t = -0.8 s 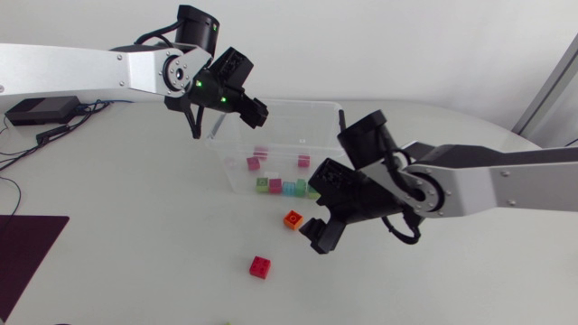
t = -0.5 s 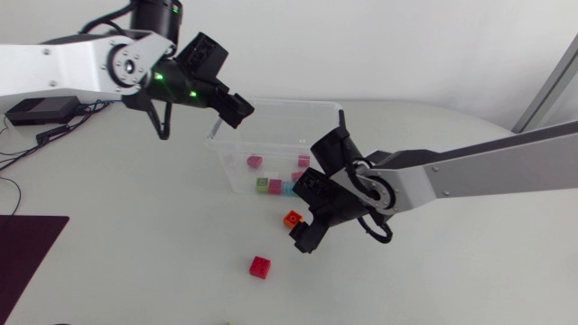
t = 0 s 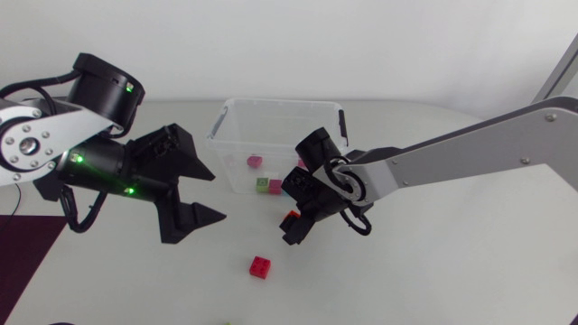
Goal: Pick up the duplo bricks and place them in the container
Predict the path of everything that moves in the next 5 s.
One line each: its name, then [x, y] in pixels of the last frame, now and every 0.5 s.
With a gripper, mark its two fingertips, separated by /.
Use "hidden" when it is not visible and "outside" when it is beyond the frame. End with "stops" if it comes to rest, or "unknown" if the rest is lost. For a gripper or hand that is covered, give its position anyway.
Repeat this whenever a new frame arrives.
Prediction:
orange duplo brick: [293, 219] [288, 225] [314, 190] [333, 107] [325, 142] [318, 170] stops
red duplo brick: [260, 267] [260, 267] [260, 267] [260, 267] [250, 214] [244, 156] [255, 106] [261, 142] [266, 172] stops
robot's left gripper: [215, 182]/[225, 225] [224, 217]/[226, 265] [252, 258]/[245, 304] [263, 254]/[256, 293] [260, 261]/[257, 277] [250, 143]/[253, 159] [258, 94]/[266, 104] [196, 65]/[230, 91] [186, 191]/[210, 228] [190, 275]/[203, 323] [210, 313]/outside
robot's right gripper: [284, 234]/[301, 213] [287, 236]/[296, 225] [312, 206]/[321, 195] [328, 122]/[339, 114] [298, 134]/[314, 126] [310, 137]/[337, 120] [311, 216]/[333, 180] [280, 321]/[280, 267] outside/[269, 273] [325, 255]/[332, 208] [333, 257]/[343, 208]

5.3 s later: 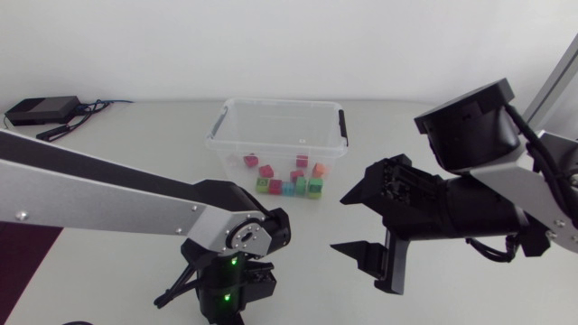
red duplo brick: [266, 172] [266, 172] [266, 172] [266, 172] [266, 172] [266, 172] [266, 172] [266, 172] [275, 170] [281, 169] [281, 169]
lime green duplo brick: hidden hidden hidden [230, 311] [230, 311] [230, 310] [235, 238] [248, 122] [243, 179] stops
robot's left gripper: [210, 323]/outside outside [210, 293]/outside [209, 282]/outside [219, 298]/outside [222, 308]/outside [226, 240]/[233, 255] [242, 125]/[252, 134] [230, 107]/[255, 125] [142, 99]/[183, 118] [77, 117]/[131, 132]
robot's right gripper: [332, 255]/[342, 207] [333, 256]/[344, 209] [342, 257]/[354, 210] [348, 265]/[358, 218] [348, 270]/[359, 224] [364, 243]/[382, 195] [402, 201]/[438, 170] [408, 208]/[449, 182] [415, 212]/[460, 190] [434, 210]/[487, 191] [448, 204]/[504, 191]

